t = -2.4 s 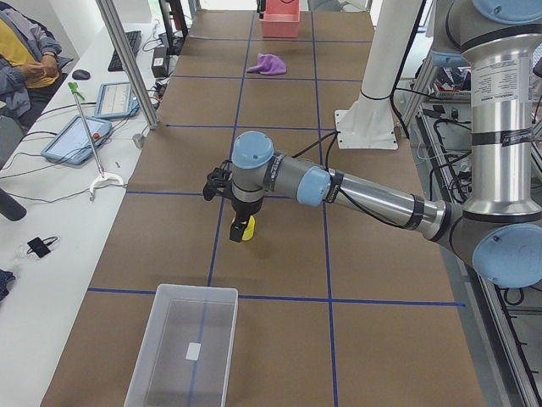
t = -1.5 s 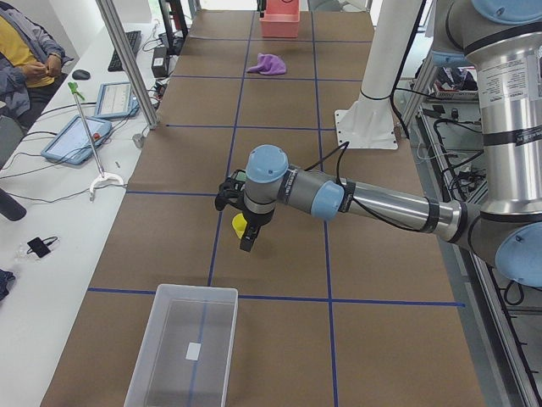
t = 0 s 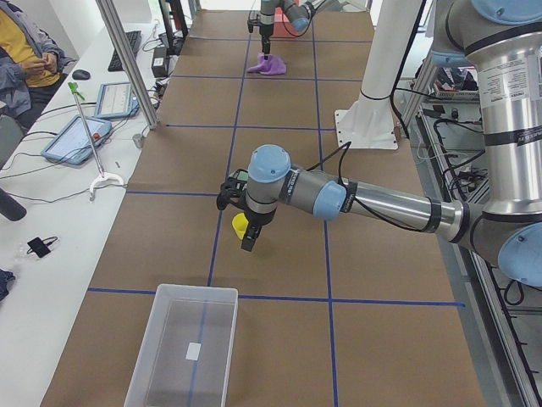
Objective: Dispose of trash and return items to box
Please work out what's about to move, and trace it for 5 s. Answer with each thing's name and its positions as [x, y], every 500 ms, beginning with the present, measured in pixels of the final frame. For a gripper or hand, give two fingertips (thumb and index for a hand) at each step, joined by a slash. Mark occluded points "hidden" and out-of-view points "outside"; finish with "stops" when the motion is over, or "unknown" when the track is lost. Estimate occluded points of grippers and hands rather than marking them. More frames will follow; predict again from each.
purple cloth: [268, 64] [267, 64] [266, 32] [271, 4] [287, 4] [283, 13] [281, 17] stops
yellow cup: [244, 226] [244, 226] [244, 226] [244, 226] [244, 226] [244, 226] [244, 226] [244, 226] [244, 226] [224, 256] [203, 287]
robot's left gripper: [248, 247]/[260, 222] [248, 247]/[259, 221] [246, 242]/[255, 216] [237, 237]/[244, 212] [230, 239]/[238, 215] [223, 233]/[229, 211] [231, 237]/[236, 216] [236, 241]/[241, 222] [240, 242]/[243, 230] [244, 227]/[244, 227] [206, 249]/[206, 248]
robot's right gripper: [266, 59]/[264, 52] [265, 58]/[265, 57] [260, 21]/[260, 21] outside outside outside outside outside [269, 5]/outside [261, 11]/[258, 5] [259, 15]/[257, 10]

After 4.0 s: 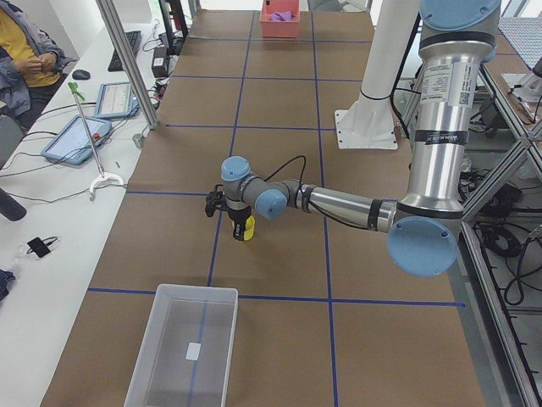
yellow cup: [244, 226] [223, 257] [202, 288] [181, 318] [194, 355] [205, 381] stops
human hand on the left: [38, 60]/[43, 65] [38, 60]/[43, 65] [38, 60]/[43, 65] [38, 59]/[43, 64] [37, 60]/[42, 65] [37, 61]/[42, 66] [39, 62]/[44, 67] [40, 63]/[45, 69] [41, 65]/[46, 70] [42, 67]/[47, 72] [46, 68]/[52, 73]
robot's left gripper: [240, 242]/[243, 230] [243, 227]/[243, 226] [204, 251]/[204, 250] [175, 331]/[175, 330] [200, 391]/[200, 390] [205, 391]/[205, 390] [204, 385]/[204, 383] [186, 372]/[189, 350] [163, 296]/[166, 275] [210, 210]/[209, 194] [241, 198]/[241, 184]
robot's right gripper: [269, 5]/outside [261, 11]/[258, 6] [259, 15]/[257, 10] [258, 20]/[257, 14] [259, 21]/[257, 15] [259, 21]/[257, 16] [259, 22]/[258, 16] [259, 22]/[258, 16] [258, 24]/[257, 18] [257, 27]/[256, 22] [254, 27]/[253, 22]

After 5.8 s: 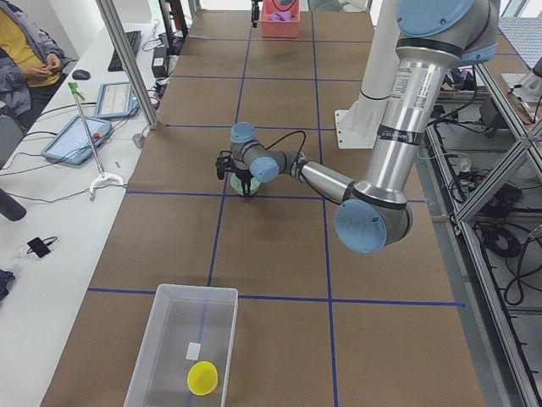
pale green bowl: [245, 182] [226, 174] [205, 243] [189, 307] [190, 321] [190, 334] [191, 342] stops
robot's left gripper: [246, 196]/[246, 193] [233, 184]/[233, 183] [194, 257]/[195, 256] [182, 329]/[183, 328] [184, 338]/[185, 325] [176, 286]/[183, 256] [211, 208]/[219, 185] [231, 196]/[237, 174] [235, 206]/[241, 183] [236, 208]/[246, 187] [235, 207]/[247, 186]
robot's right gripper: [255, 28]/[254, 22] [256, 28]/[254, 23] [255, 29]/[254, 23] [255, 30]/[254, 24] [255, 30]/[254, 24] [258, 29]/[257, 23] [260, 26]/[258, 20] [261, 23]/[259, 16] [260, 12]/[259, 7] [263, 8]/[262, 4] [264, 8]/[262, 3]

